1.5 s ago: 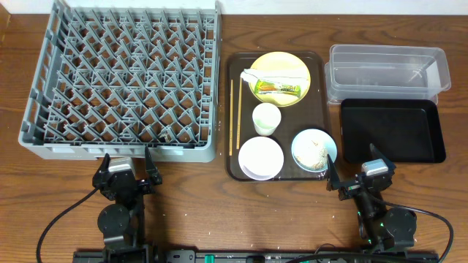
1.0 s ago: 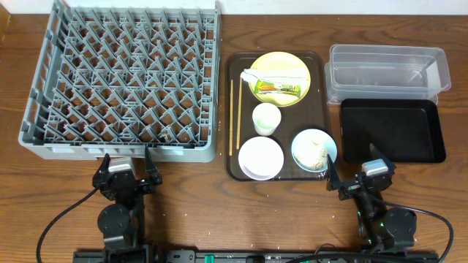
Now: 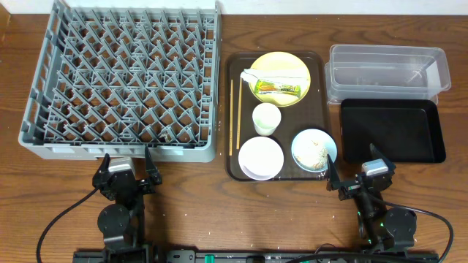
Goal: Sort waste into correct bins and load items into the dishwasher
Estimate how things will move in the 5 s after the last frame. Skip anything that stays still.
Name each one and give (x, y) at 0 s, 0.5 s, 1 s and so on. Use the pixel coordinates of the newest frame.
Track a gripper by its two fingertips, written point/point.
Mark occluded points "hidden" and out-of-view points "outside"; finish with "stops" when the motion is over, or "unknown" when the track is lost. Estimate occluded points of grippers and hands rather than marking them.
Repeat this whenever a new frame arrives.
robot's right gripper: (328, 154)/(368, 145) (328, 154)/(368, 145) (328, 154)/(368, 145) (328, 154)/(368, 145) (326, 153)/(366, 140) (321, 156)/(361, 139) (324, 156)/(368, 134) (316, 131)/(355, 103) (305, 90)/(336, 66) (278, 59)/(304, 36) (274, 63)/(296, 40)

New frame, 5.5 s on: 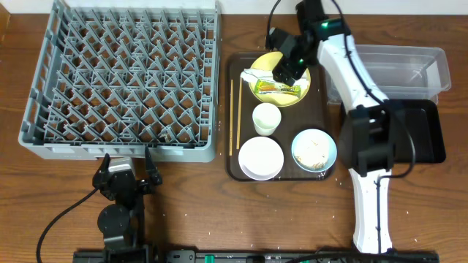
yellow-green snack wrapper: (278, 88) (279, 87) (281, 76) (283, 50) (336, 39) (381, 53) (377, 71) hidden hidden (377, 70) (378, 70)
white paper napkin: (274, 77) (275, 76) (278, 63) (286, 35) (346, 40) (389, 68) (391, 88) stops
robot's right gripper: (276, 79)/(290, 59) (281, 87)/(287, 77) (283, 79)/(283, 79) (287, 49)/(287, 49) (373, 38)/(373, 38) (396, 58)/(396, 60) (386, 24)/(413, 50) (311, 68)/(345, 70) (292, 124)/(312, 123) (292, 142)/(302, 141) (298, 147)/(298, 147)

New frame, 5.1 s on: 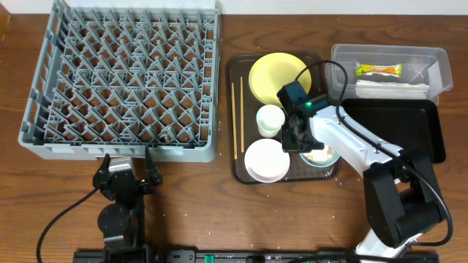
light blue bowl: (320, 146) (320, 137) (361, 112) (381, 114) (394, 121) (392, 120) (392, 119) (392, 115) (379, 108) (329, 100) (326, 105)
rice and food scraps: (318, 149) (320, 140) (363, 117) (384, 137) (392, 147) stops
robot's right gripper: (298, 147)/(298, 147) (301, 134)/(301, 134) (351, 102)/(351, 102) (380, 107)/(380, 107) (398, 113)/(398, 113) (398, 112)/(398, 112) (400, 110)/(400, 110) (400, 104)/(400, 104) (393, 99)/(393, 99) (317, 101)/(317, 101) (308, 109)/(308, 109)

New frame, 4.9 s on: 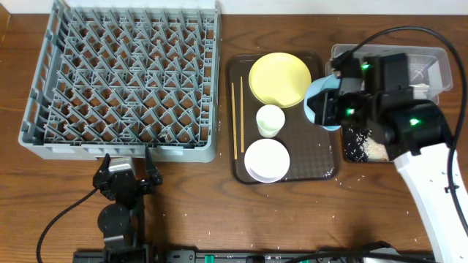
light blue bowl: (327, 103) (321, 115) (314, 129) (316, 142) stops
white cup: (271, 121) (271, 121) (271, 121) (271, 121) (271, 121) (271, 121) (267, 120) (264, 119) (262, 110) (256, 76) (238, 69)
robot's left gripper: (109, 154)/(146, 148) (109, 154)/(146, 148) (109, 154)/(146, 148) (109, 154)/(146, 148) (109, 154)/(146, 148) (109, 154)/(146, 148) (110, 155)/(146, 148) (111, 155)/(146, 148) (112, 139)/(147, 133) (159, 78)/(180, 78) (193, 93)/(194, 84)
robot's right gripper: (309, 102)/(309, 102) (300, 116)/(300, 116) (293, 131)/(293, 131) (294, 145)/(295, 145) (289, 121)/(303, 120) (276, 108)/(294, 107) (279, 114)/(285, 113) (276, 116)/(276, 116) (273, 113)/(273, 113) (275, 65)/(275, 65) (246, 65)/(246, 65)

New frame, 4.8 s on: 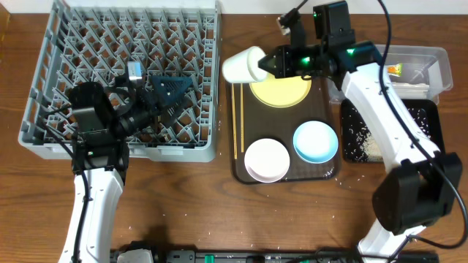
white cup: (244, 66) (228, 73) (208, 86) (196, 97) (197, 103) (199, 102) (194, 92) (189, 97) (189, 127) (189, 134) (187, 134)
robot's left gripper: (185, 95)/(189, 79) (200, 104)/(198, 94) (202, 106)/(199, 95) (202, 107)/(199, 96) (202, 106)/(199, 96) (201, 104)/(200, 97) (192, 91)/(194, 82) (178, 100)/(194, 89) (176, 124)/(197, 118) (175, 133)/(203, 126) (194, 116)/(226, 114)
robot's right gripper: (259, 64)/(259, 64) (240, 67)/(240, 67) (214, 83)/(214, 83) (206, 92)/(206, 92) (208, 101)/(208, 101) (208, 97)/(214, 95) (266, 67)/(284, 70) (285, 60)/(313, 59) (287, 66)/(315, 64) stops

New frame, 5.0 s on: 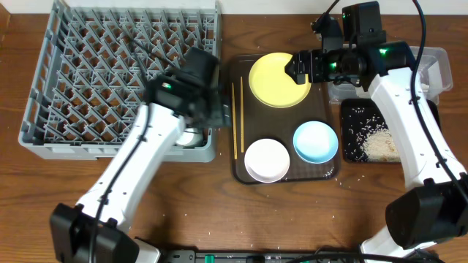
pale pink bowl: (267, 161) (267, 161) (266, 161) (265, 160) (256, 145) (247, 116) (245, 96) (246, 102) stops
yellow plate: (280, 80) (280, 80) (280, 80) (280, 80) (280, 80) (281, 80) (282, 79) (284, 79) (284, 79) (289, 78) (290, 78)
wooden chopstick: (242, 115) (242, 115) (242, 115) (242, 115) hidden hidden (251, 115) (257, 116) stops
robot's left gripper: (194, 116)/(226, 114) (230, 141)/(259, 146) (238, 153)/(250, 156) (244, 156)/(251, 158) (246, 156)/(247, 157) (199, 90)/(201, 90) (181, 69)/(182, 69) (216, 95)/(231, 92) (234, 112)/(247, 105) (238, 115)/(248, 108) (238, 118)/(246, 113)
robot's right gripper: (287, 69)/(316, 67) (296, 72)/(326, 71) stops

